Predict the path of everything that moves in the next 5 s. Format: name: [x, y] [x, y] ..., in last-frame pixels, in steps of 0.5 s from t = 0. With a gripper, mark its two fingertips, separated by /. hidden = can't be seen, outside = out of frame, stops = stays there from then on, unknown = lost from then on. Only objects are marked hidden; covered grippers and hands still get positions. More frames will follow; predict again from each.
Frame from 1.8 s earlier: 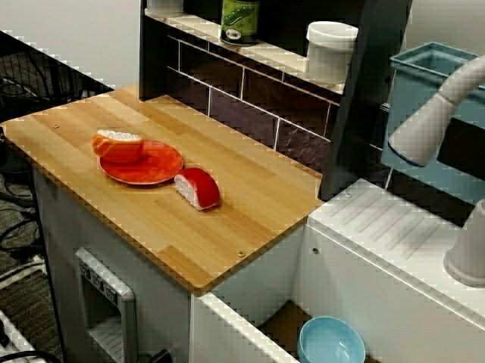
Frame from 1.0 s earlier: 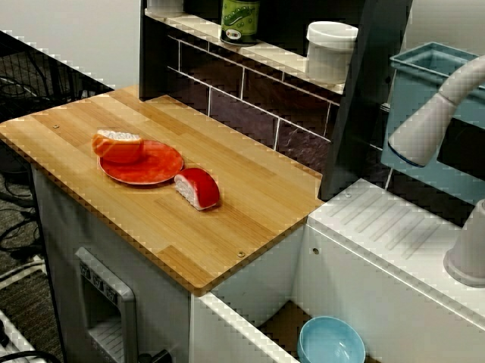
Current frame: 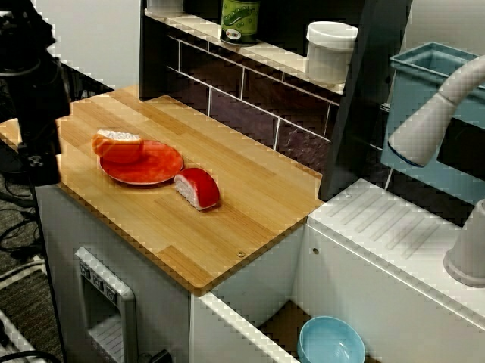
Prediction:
orange salmon sushi: [118, 146] [118, 146] [118, 146] [118, 146] [118, 147] [112, 134] [105, 120] [101, 121] [87, 129] [75, 146] [99, 164]
black robot gripper: [46, 183]/[50, 152] [95, 160]/[99, 133] [112, 146]/[113, 121] [118, 151]/[118, 126] [120, 157]/[120, 137] [113, 139]/[113, 122] [105, 121]/[106, 108] [101, 119]/[104, 107] [86, 132]/[89, 118] [75, 154]/[77, 138] [103, 178]/[103, 160]

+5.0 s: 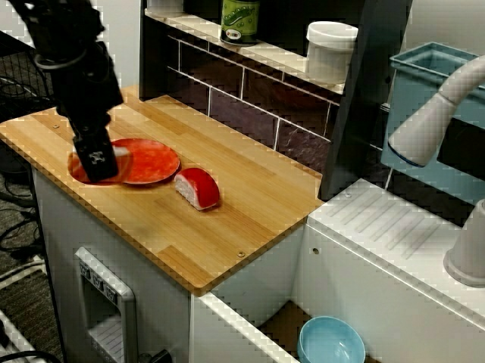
orange salmon sushi: [99, 164] [136, 183] [167, 210] [192, 231] [192, 225] [189, 218] stops
black robot gripper: [103, 178]/[103, 160] [139, 196]/[137, 177] [169, 222]/[168, 202] [193, 243]/[191, 219] [190, 245]/[186, 209] [157, 190]/[143, 169] [134, 157]/[127, 135] [118, 158]/[131, 134] [128, 166]/[150, 142] [143, 171]/[170, 147] [155, 169]/[185, 147]

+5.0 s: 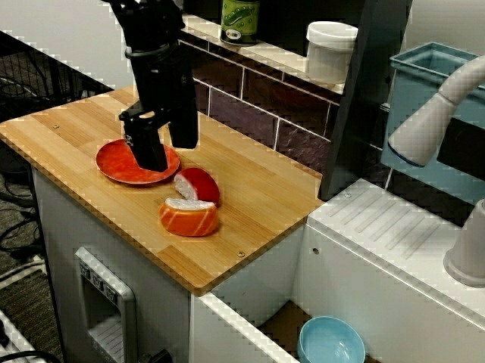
red tuna sushi: [197, 188] [197, 188] [199, 189] [197, 188] [196, 188] [187, 172] [173, 146] [157, 125] [132, 124] [126, 147] [129, 154]
black robot gripper: [155, 169]/[185, 147] [179, 171]/[206, 149] [196, 182]/[221, 160] [188, 190]/[214, 169] [180, 197]/[207, 177] [171, 183]/[196, 164] [160, 154]/[182, 139] [148, 131]/[166, 117] [125, 129]/[139, 115] [114, 141]/[128, 124] [105, 134]/[120, 116]

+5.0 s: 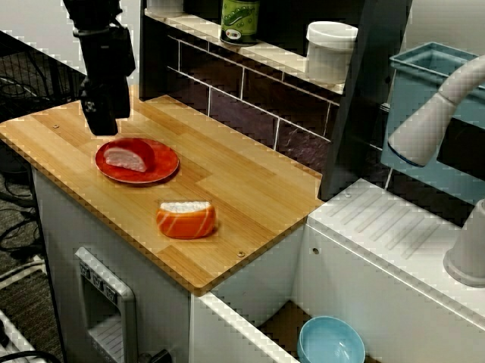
red tuna sushi: [129, 154] [129, 154] [129, 154] [129, 154] [129, 154] [129, 154] [139, 157] [151, 159] [155, 160] stops
red plate: [137, 160] [137, 160] [137, 160] [137, 160] [137, 160] [137, 160] [148, 163] [160, 165] stops
black robot gripper: [105, 134]/[120, 116] [85, 127]/[102, 110] [60, 147]/[78, 129] [62, 153]/[74, 144] [73, 145]/[80, 140] [80, 153]/[86, 149] [92, 163]/[97, 158] [102, 169]/[107, 164] [91, 170]/[95, 163] [61, 172]/[65, 161] [42, 178]/[47, 165]

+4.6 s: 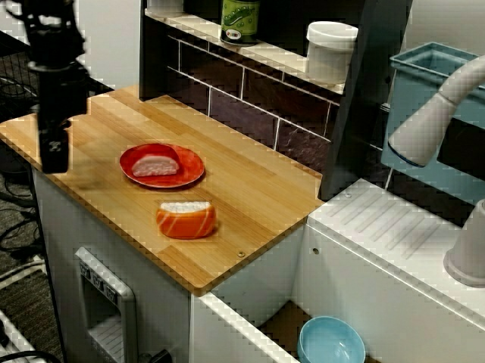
black robot gripper: [55, 172]/[59, 160] [39, 179]/[44, 167] [24, 186]/[28, 173] [28, 208]/[30, 194] [58, 243]/[58, 225] [94, 254]/[90, 236] [113, 237]/[109, 222] [155, 212]/[151, 199] [171, 194]/[167, 185] [166, 200]/[160, 191] [162, 210]/[157, 200]

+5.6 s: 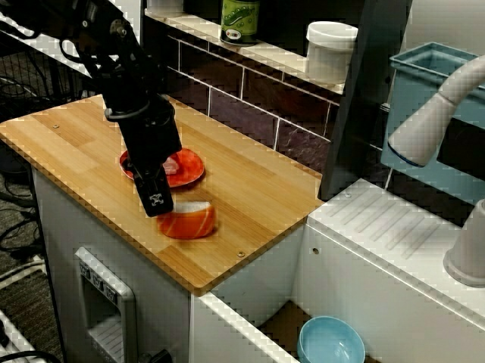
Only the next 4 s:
orange salmon sushi: [186, 219] [186, 219] [186, 219] [184, 220] [185, 232] [184, 257] [183, 262] stops
black robot gripper: [161, 214]/[155, 204] [175, 202]/[170, 193] [188, 196]/[181, 188] [181, 206]/[175, 198] [187, 208]/[180, 201] [193, 213]/[185, 208] [193, 208]/[183, 200] [185, 210]/[167, 197] [177, 213]/[152, 193]

